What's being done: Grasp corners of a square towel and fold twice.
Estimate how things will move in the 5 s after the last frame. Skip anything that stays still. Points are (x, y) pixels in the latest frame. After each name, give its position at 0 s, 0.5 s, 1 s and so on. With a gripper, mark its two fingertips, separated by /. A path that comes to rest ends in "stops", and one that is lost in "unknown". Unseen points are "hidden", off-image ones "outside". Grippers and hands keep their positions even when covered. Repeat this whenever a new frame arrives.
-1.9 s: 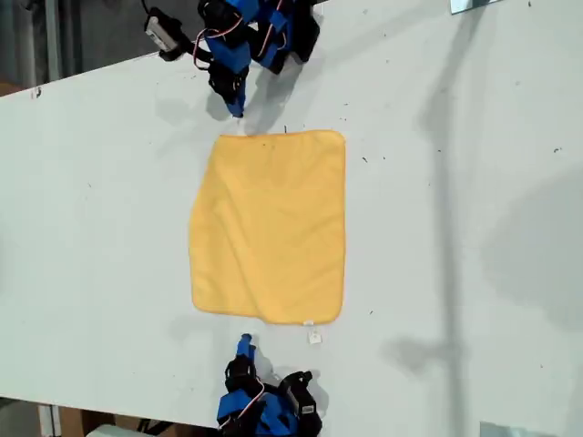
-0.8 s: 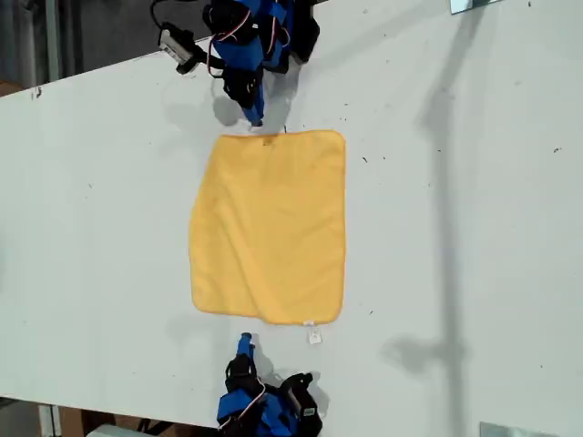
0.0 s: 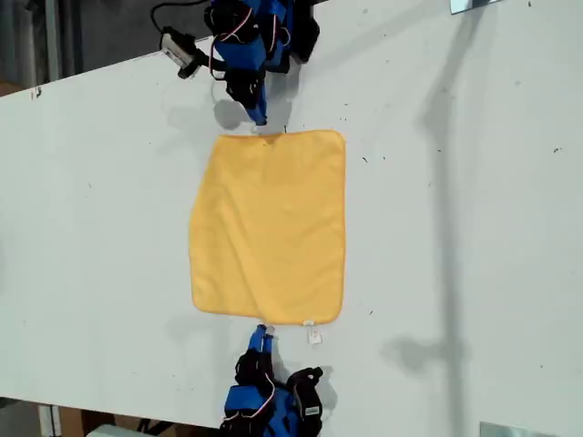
yellow towel: (271, 229) (271, 229) (271, 229) (270, 228) (269, 228) (269, 228) (269, 228) (270, 228) (263, 227) (237, 224) (228, 224)
robot's left gripper: (269, 332)/(266, 327) (276, 343)/(273, 334) (283, 340)/(281, 330) (283, 340)/(281, 330) (290, 341)/(289, 331) (312, 315)/(313, 303) (328, 306)/(328, 297) (335, 289)/(335, 288) (305, 292)/(305, 291) (242, 324)/(242, 324) (214, 331)/(214, 331)
robot's right gripper: (260, 122)/(261, 119) (272, 125)/(266, 100) (304, 128)/(290, 103) (316, 132)/(301, 108) (321, 141)/(321, 141) (324, 143)/(324, 143) (325, 143)/(325, 143) (325, 146)/(325, 146) (285, 147)/(285, 147) (236, 133)/(236, 133) (207, 136)/(207, 136)

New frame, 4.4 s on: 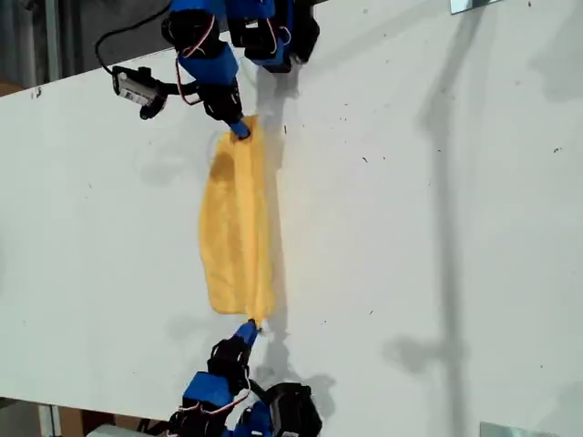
yellow towel: (239, 224) (230, 224) (220, 224) (206, 224) (213, 224) (220, 221) (225, 224) (228, 227) (226, 219) (225, 211) (223, 202)
robot's left gripper: (255, 318)/(255, 318) (217, 332)/(217, 331) (190, 325)/(190, 325) (170, 322)/(170, 322) (178, 317)/(177, 317) (202, 318)/(202, 317) (226, 313)/(226, 313) (243, 311)/(242, 304) (229, 325)/(227, 302) (235, 338)/(229, 316) (246, 341)/(239, 321)
robot's right gripper: (242, 135)/(242, 135) (212, 134)/(212, 134) (188, 137)/(188, 137) (173, 147)/(173, 147) (187, 152)/(187, 152) (197, 141)/(197, 141) (222, 142)/(222, 142) (229, 141)/(229, 129) (216, 125)/(216, 94) (219, 125)/(219, 93) (219, 123)/(219, 121)

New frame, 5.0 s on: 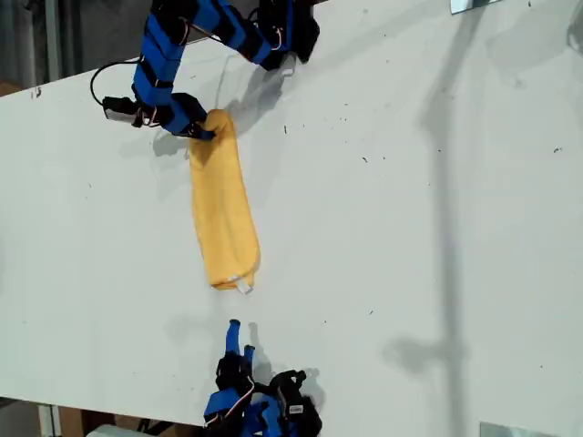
yellow towel: (223, 202) (218, 195) (214, 189) (213, 189) (213, 189) (213, 191) (214, 197) stops
robot's right gripper: (219, 123)/(219, 121) (213, 124)/(214, 123) (172, 116)/(172, 115) (178, 123)/(178, 122) (202, 199)/(202, 199) (206, 220)/(205, 216) (190, 213)/(184, 190) (221, 157)/(220, 136) (243, 130)/(245, 113) (226, 141)/(226, 123) (217, 178)/(214, 161)

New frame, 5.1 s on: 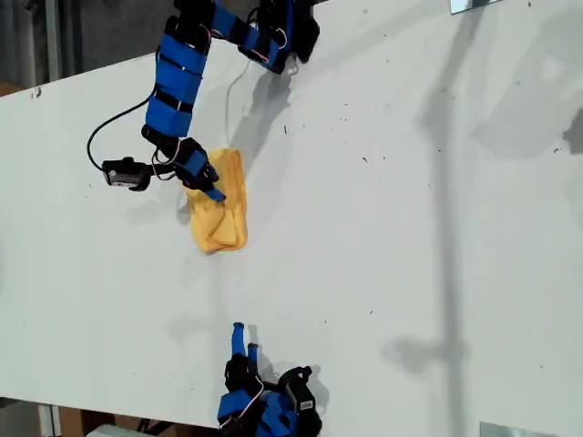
robot's right gripper: (215, 185)/(212, 171) (217, 197)/(214, 183) (213, 199)/(209, 185) (209, 193)/(205, 178) (215, 198)/(211, 184) (213, 206)/(207, 190) (217, 209)/(211, 195) (217, 206)/(213, 195) (216, 207)/(216, 207) (203, 220)/(203, 220) (207, 218)/(205, 210)

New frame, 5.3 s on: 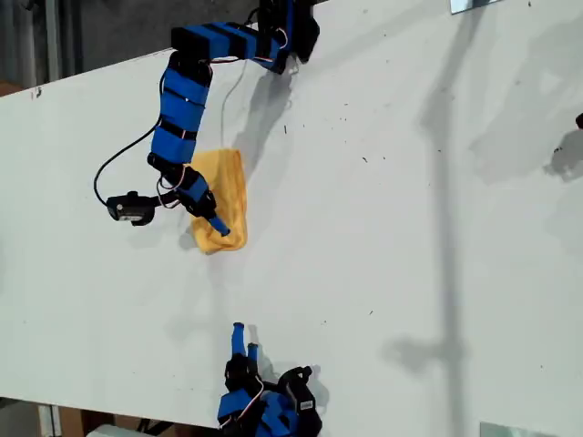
robot's right gripper: (213, 212)/(206, 192) (215, 209)/(209, 195) (212, 208)/(208, 198) (208, 208)/(208, 208) (195, 224)/(195, 224) (186, 240)/(186, 240) (193, 242)/(189, 231) (165, 244)/(159, 228) (183, 232)/(176, 215) (196, 222)/(189, 204) (182, 225)/(175, 206)

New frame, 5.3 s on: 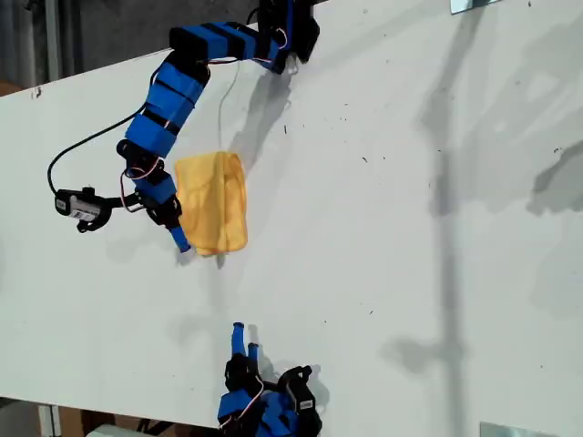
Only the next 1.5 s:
robot's right gripper: (170, 233)/(162, 215) (170, 223)/(162, 206) (223, 153)/(221, 137) (244, 134)/(244, 128)

